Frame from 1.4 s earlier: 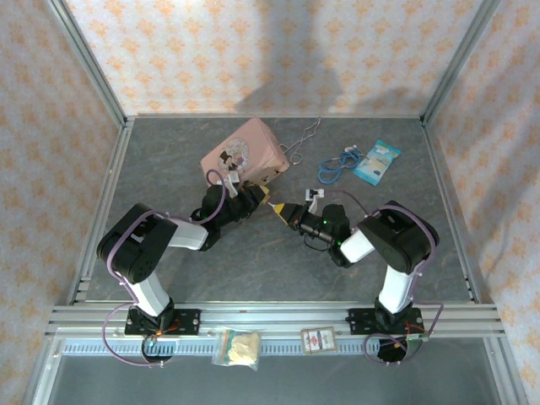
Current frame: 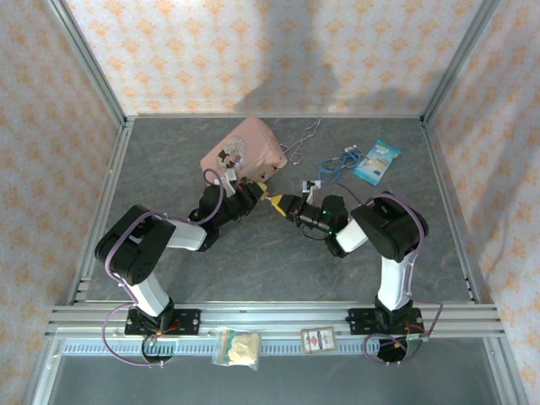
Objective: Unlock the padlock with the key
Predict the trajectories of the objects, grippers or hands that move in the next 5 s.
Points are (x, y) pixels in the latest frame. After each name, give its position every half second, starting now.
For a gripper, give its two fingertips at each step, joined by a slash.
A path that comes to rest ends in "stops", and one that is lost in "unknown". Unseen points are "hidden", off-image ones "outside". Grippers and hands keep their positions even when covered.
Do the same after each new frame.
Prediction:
robot's right gripper: (273, 200)/(273, 200) (270, 199)/(270, 199) (270, 200)/(270, 200) (267, 194)/(267, 194) (265, 194)/(265, 194) (269, 192)/(268, 197) (276, 192)/(280, 197) (272, 206)/(280, 206) (269, 206)/(277, 201) (274, 214)/(281, 209) (269, 213)/(275, 208)

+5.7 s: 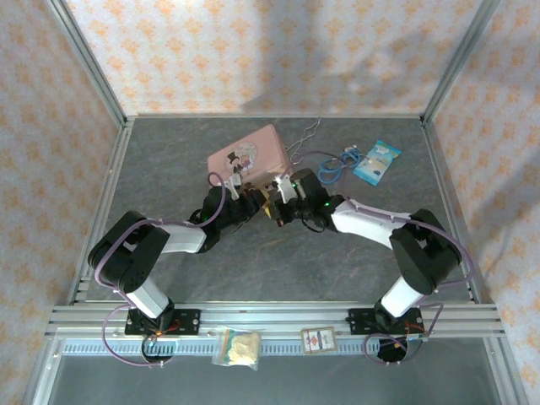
pink illustrated case: (250, 161) (243, 166) (243, 165) (245, 165) (246, 165) (247, 171) (246, 176) stops
brass padlock: (262, 202) (257, 206) (257, 204) (259, 205) (260, 206) (261, 211) (257, 216) (256, 218) (255, 219) (255, 219) hidden
small silver key: (268, 210) (263, 213) (263, 212) (266, 213) (268, 213) (267, 220) (261, 226) (260, 227) (259, 227) (259, 227) hidden
robot's left gripper: (267, 197)/(268, 196) (264, 199)/(264, 199) (262, 198)/(263, 197) (264, 205)/(265, 204) (265, 203)/(266, 202) (266, 205)/(267, 205) (257, 214)/(259, 213) (251, 216)/(260, 213) (238, 205)/(256, 197) (205, 204)/(218, 191) (203, 209)/(215, 196)
robot's right gripper: (270, 209)/(270, 209) (265, 215)/(265, 215) (264, 213)/(265, 213) (276, 197)/(282, 198) (274, 211)/(279, 214) (277, 208)/(281, 213) (284, 204)/(289, 208) (285, 206)/(291, 210) (283, 210)/(289, 212) (241, 214)/(253, 210) (246, 219)/(259, 214)

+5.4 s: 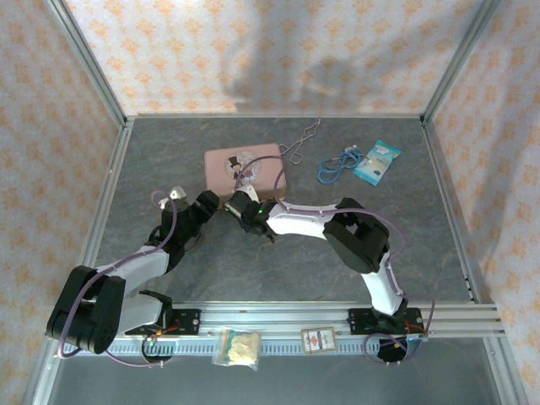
brass padlock: hidden hidden hidden hidden hidden (246, 208) (248, 208) (247, 208) (241, 210) (242, 221) (248, 238)
small silver key: hidden hidden hidden hidden hidden hidden (257, 213) (255, 213) (250, 214) (251, 226) (256, 244)
robot's left gripper: (203, 208)/(214, 195) (204, 208)/(214, 194) (209, 210)/(218, 198) (222, 212)/(228, 201) (234, 201)/(236, 197) (237, 200)/(237, 200) (237, 199)/(237, 199) (234, 199)/(234, 199) (227, 201)/(227, 201) (223, 203)/(223, 203) (236, 221)/(236, 221)
robot's right gripper: (251, 216)/(260, 212) (260, 211)/(260, 211) (260, 205)/(260, 205) (250, 205)/(250, 205) (246, 208)/(246, 208) (247, 212)/(250, 205) (267, 175)/(280, 172) (271, 179)/(284, 180) (272, 178)/(285, 181) (272, 177)/(287, 180) (279, 158)/(308, 164)

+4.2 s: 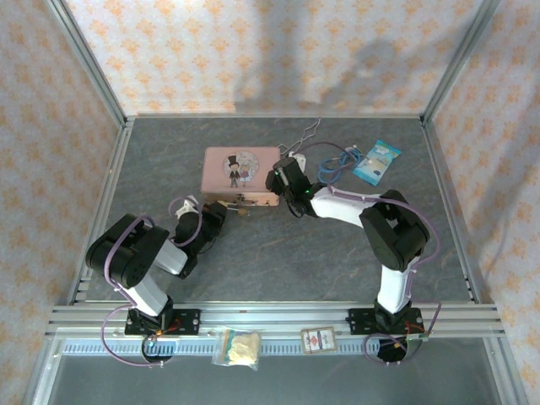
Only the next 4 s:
brass padlock: (238, 211) (244, 228) (252, 243) (266, 249) stops
small silver key: (247, 214) (253, 233) (261, 250) (275, 255) stops
robot's left gripper: (225, 204)/(225, 204) (225, 206)/(225, 206) (246, 235)/(246, 235) (258, 235)/(259, 235) (240, 224)/(255, 215) (159, 184)/(186, 168) (142, 198)/(170, 185) (146, 192)/(176, 183) (148, 192)/(178, 184)
robot's right gripper: (273, 178)/(286, 181) (267, 172)/(294, 176) (289, 167)/(318, 173) (293, 175)/(322, 179) (317, 170)/(346, 177) (369, 182)/(397, 192) (367, 180)/(395, 189) (372, 185)/(400, 195) (372, 184)/(400, 194)

